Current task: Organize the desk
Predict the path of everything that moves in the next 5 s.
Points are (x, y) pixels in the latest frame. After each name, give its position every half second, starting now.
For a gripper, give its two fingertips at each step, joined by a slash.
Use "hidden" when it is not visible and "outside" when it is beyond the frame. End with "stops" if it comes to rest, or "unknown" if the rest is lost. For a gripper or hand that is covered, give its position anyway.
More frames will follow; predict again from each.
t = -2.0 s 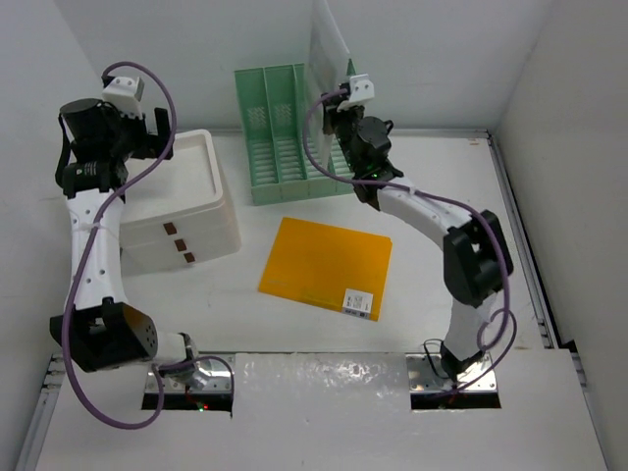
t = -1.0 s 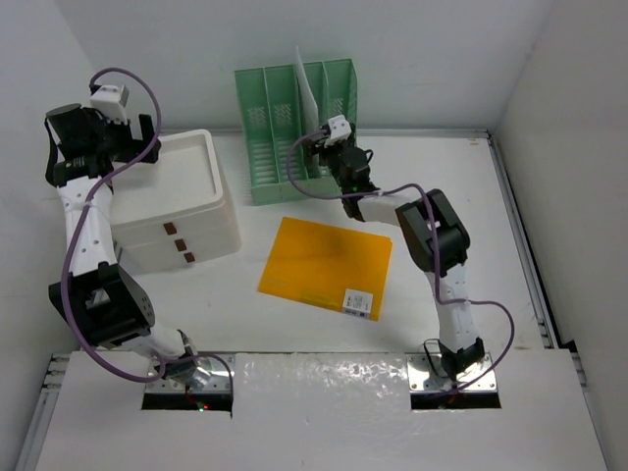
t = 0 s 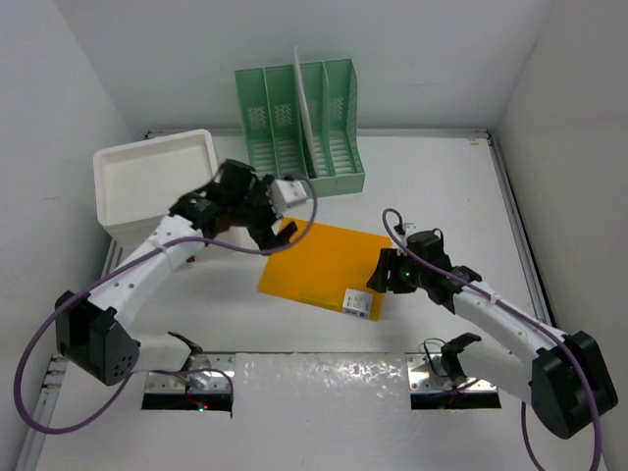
orange folder: (326, 268) (326, 268) (324, 267) (314, 266) (301, 266) (297, 263) (297, 261) (296, 257) stops
robot's left gripper: (274, 213)/(287, 242) (297, 247)/(305, 276) (299, 262)/(305, 291) (307, 263)/(312, 291) (318, 275)/(319, 304) (312, 278)/(313, 312) (316, 267)/(320, 298) stops
robot's right gripper: (369, 283)/(383, 283) (367, 304)/(381, 311) (368, 308)/(374, 312) (366, 304)/(370, 307) (360, 297)/(362, 298) (355, 293)/(355, 293) (353, 294)/(358, 297) (349, 293)/(352, 295) (350, 292)/(353, 293) (350, 292)/(352, 293) (346, 289)/(347, 290)

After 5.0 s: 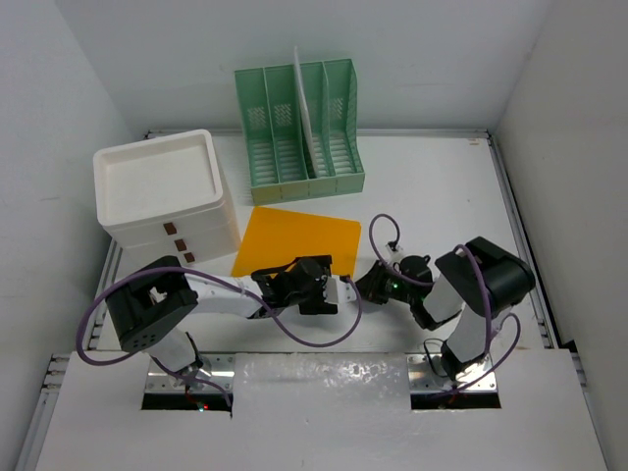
orange folder: (295, 254) (292, 253) (292, 248) (292, 248) (295, 215) (292, 178) (247, 126) (263, 104) (252, 92) (243, 95) (244, 102)
robot's left gripper: (316, 264)/(319, 294) (314, 262)/(318, 293) (309, 260)/(312, 293) (303, 261)/(306, 271) (310, 258)/(312, 262) (290, 171)/(294, 174) (236, 127)/(241, 126) (265, 120)/(270, 120) (250, 102)/(255, 101) (250, 105)/(254, 106) (245, 110)/(250, 110)
robot's right gripper: (346, 289)/(347, 289) (341, 289)/(341, 289) (338, 273)/(338, 273) (338, 268)/(338, 268) (349, 241)/(368, 244) (386, 245)/(415, 248) (386, 244)/(415, 246) (389, 244)/(418, 246) stops

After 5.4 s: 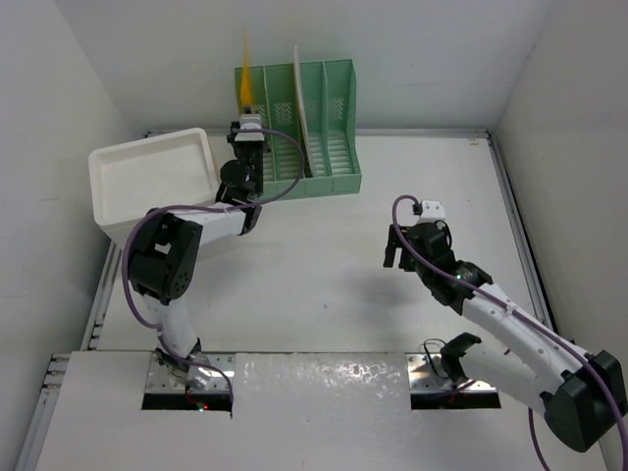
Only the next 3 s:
orange folder: (247, 108) (250, 112) (252, 116) (266, 122) stops
robot's left gripper: (249, 112)/(253, 112) (246, 102)/(250, 102) (246, 112)/(255, 112) (218, 70)/(258, 68) (219, 176)/(249, 204) (200, 273)/(224, 298) (207, 260)/(232, 283)
robot's right gripper: (388, 248)/(418, 249) (385, 251)/(414, 252) (383, 252)/(413, 252) (378, 255)/(411, 254) (383, 262)/(417, 260) (400, 283)/(434, 282) (406, 281)/(441, 282)

